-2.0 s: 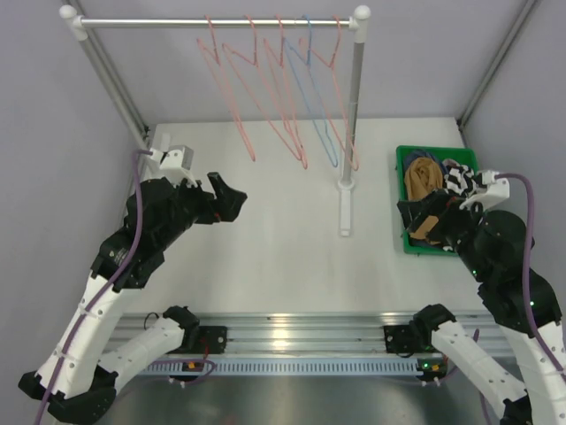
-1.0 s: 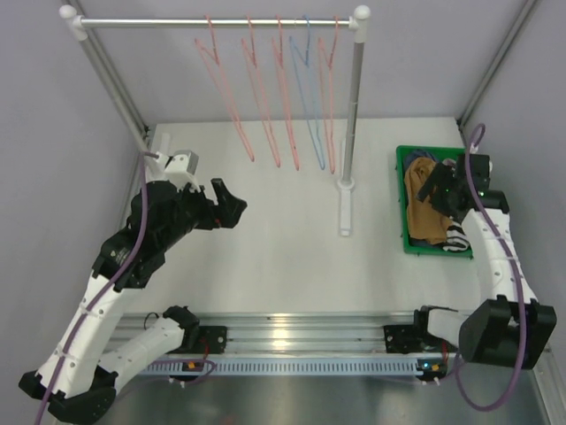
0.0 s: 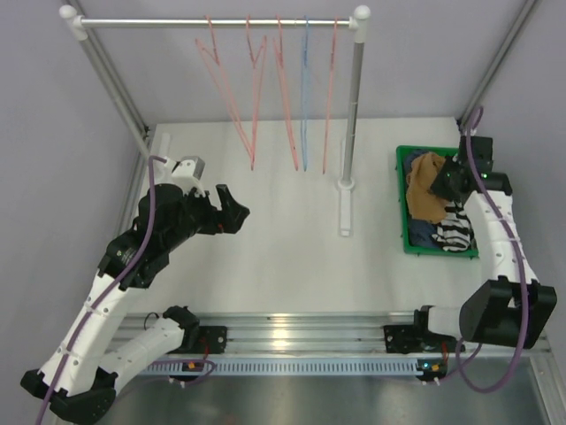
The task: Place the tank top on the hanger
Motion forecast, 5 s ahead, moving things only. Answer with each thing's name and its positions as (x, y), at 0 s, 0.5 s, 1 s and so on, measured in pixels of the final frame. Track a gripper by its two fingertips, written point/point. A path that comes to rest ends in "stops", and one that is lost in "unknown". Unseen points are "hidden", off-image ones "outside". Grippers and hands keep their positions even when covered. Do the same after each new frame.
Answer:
brown tank top: (427, 187) (424, 145) (353, 226) (330, 258) (333, 271) (333, 271) (334, 271) (319, 261) (307, 257) stops
robot's left gripper: (217, 209)/(247, 210) (216, 206)/(246, 207) (210, 205)/(241, 206) (224, 229)/(251, 226) (255, 258)/(277, 255) (289, 280)/(311, 284) (308, 289)/(317, 290) (271, 244)/(271, 244) (241, 239)/(249, 236) (276, 251)/(289, 254) (327, 266)/(342, 275)
robot's right gripper: (432, 190)/(434, 191) (431, 138)/(433, 138) (351, 224)/(352, 224) (346, 218)/(361, 227) (349, 252)/(364, 254) (362, 274)/(376, 277) (367, 280)/(372, 281) (371, 251)/(373, 252) (375, 234)/(377, 235) (348, 243)/(350, 243) (345, 244)/(347, 244)

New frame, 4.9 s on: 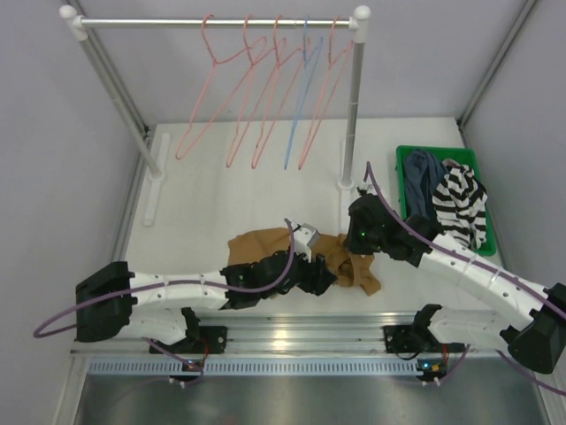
brown tank top: (302, 259) (302, 259) (302, 259) (302, 259) (300, 259) (298, 259) (297, 259) (295, 258) (306, 228) (322, 210) (313, 262)
robot's left gripper: (322, 267)/(336, 276) (351, 265)/(366, 275) (360, 265)/(361, 265) (315, 249)/(315, 249) (290, 249)/(290, 249) (279, 253)/(279, 253) (278, 256)/(278, 256) (277, 251)/(277, 251) (269, 208)/(269, 208) (255, 175)/(255, 175) (276, 253)/(276, 253)
robot's right gripper: (345, 244)/(347, 244) (345, 244)/(347, 244) (346, 242)/(351, 243) (353, 248)/(367, 250) (360, 273)/(372, 276) (353, 279)/(368, 283) (354, 290)/(366, 294) (365, 257)/(366, 257) (388, 171)/(389, 172) (403, 123)/(404, 123) (370, 250)/(371, 250)

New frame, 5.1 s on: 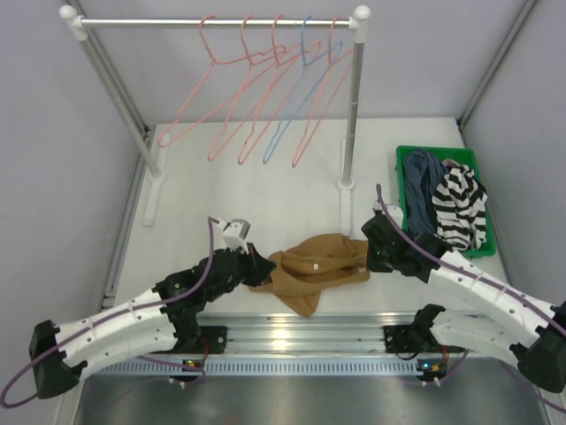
robot's left gripper: (274, 263)/(274, 263) (267, 270)/(275, 270) (250, 254)/(266, 254) (212, 174)/(235, 176) (185, 88)/(224, 85) (144, 72)/(175, 70) (176, 85)/(200, 87) (196, 88)/(218, 92) (206, 92)/(216, 94) (211, 92)/(217, 93) (219, 94)/(220, 94)
robot's right gripper: (369, 261)/(370, 261) (351, 266)/(355, 266) (346, 261)/(360, 261) (345, 254)/(360, 254) (344, 252)/(359, 251) stops

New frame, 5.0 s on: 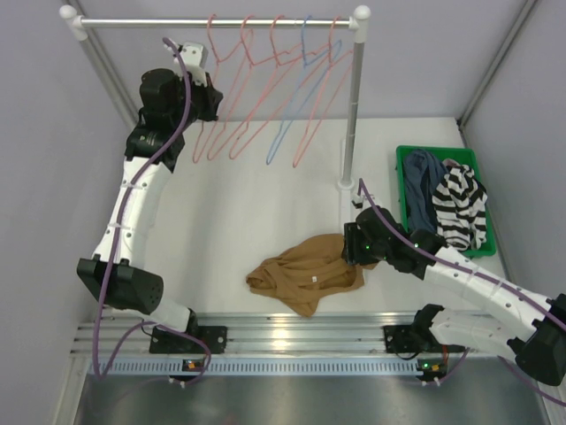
pink hanger: (222, 86) (204, 71) (196, 94) (201, 150) (217, 214) (234, 258) (248, 271) (264, 279) (281, 282) (291, 278) (298, 277)
robot's left gripper: (219, 94)/(219, 94) (205, 83)/(206, 83) (197, 100)/(197, 100) (192, 173)/(192, 173) (216, 239)/(216, 239) (233, 268)/(234, 268) (245, 280)/(245, 280) (255, 284)/(256, 284) (277, 288)/(277, 288) (286, 286)/(286, 286) (291, 287)/(291, 287)
robot's right gripper: (343, 255)/(356, 252) (343, 254)/(356, 252) (344, 254)/(357, 251) (346, 254)/(359, 252) (344, 251)/(357, 248) (346, 256)/(357, 254) (353, 268)/(362, 267) (356, 272)/(360, 271) (354, 272)/(362, 271) (358, 272)/(359, 272) (355, 261)/(356, 261)

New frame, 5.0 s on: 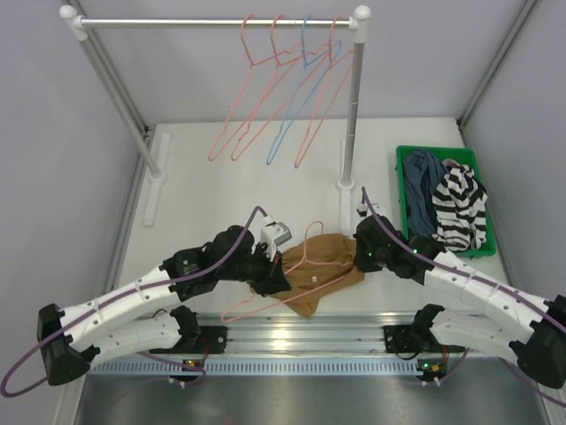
pink hanger: (297, 277) (313, 270) (323, 268) (331, 266) (331, 265) (335, 263) (335, 262) (337, 264) (342, 267) stops
robot's left gripper: (291, 287)/(291, 287) (308, 279)/(308, 279) (325, 275)/(325, 275) (332, 273)/(332, 273) (333, 272)/(334, 272) (338, 269)/(338, 270) (338, 270)/(338, 270) (336, 267)/(339, 271) (322, 251)/(328, 256) (271, 264)/(280, 264) (265, 272)/(274, 268)
robot's right gripper: (355, 262)/(356, 262) (356, 257)/(357, 257) (358, 254)/(359, 254) (355, 250)/(363, 248) (347, 237)/(358, 233) (337, 236)/(345, 232) (338, 238)/(342, 236) (340, 239)/(342, 238) (345, 243)/(347, 242) stops

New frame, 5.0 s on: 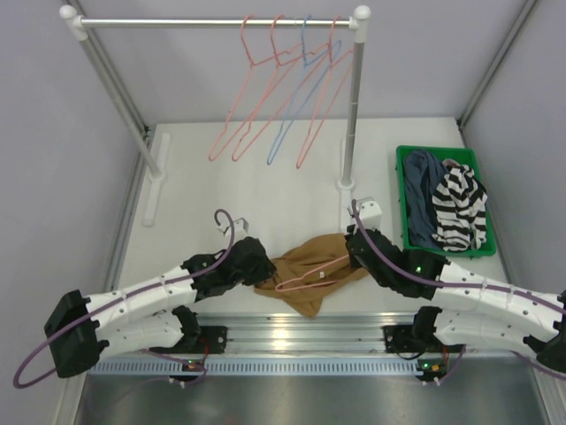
pink hanger: (343, 265) (343, 265) (346, 260) (347, 258) (346, 257) (341, 252) (332, 242) (328, 240) stops
robot's left gripper: (265, 272)/(274, 268) (273, 270)/(282, 265) (278, 267)/(278, 267) (273, 272)/(273, 272) (281, 265)/(281, 265) (294, 253)/(294, 253) (299, 241)/(299, 241) (288, 237)/(300, 242) (285, 230)/(299, 243) (279, 245)/(291, 259) (287, 250)/(297, 262)
robot's right gripper: (348, 242)/(351, 242) (349, 243)/(352, 242) (355, 239)/(358, 239) (361, 238)/(364, 238) (360, 237)/(362, 237) (352, 232)/(355, 232) (344, 218)/(347, 217) (340, 214)/(342, 214) stops

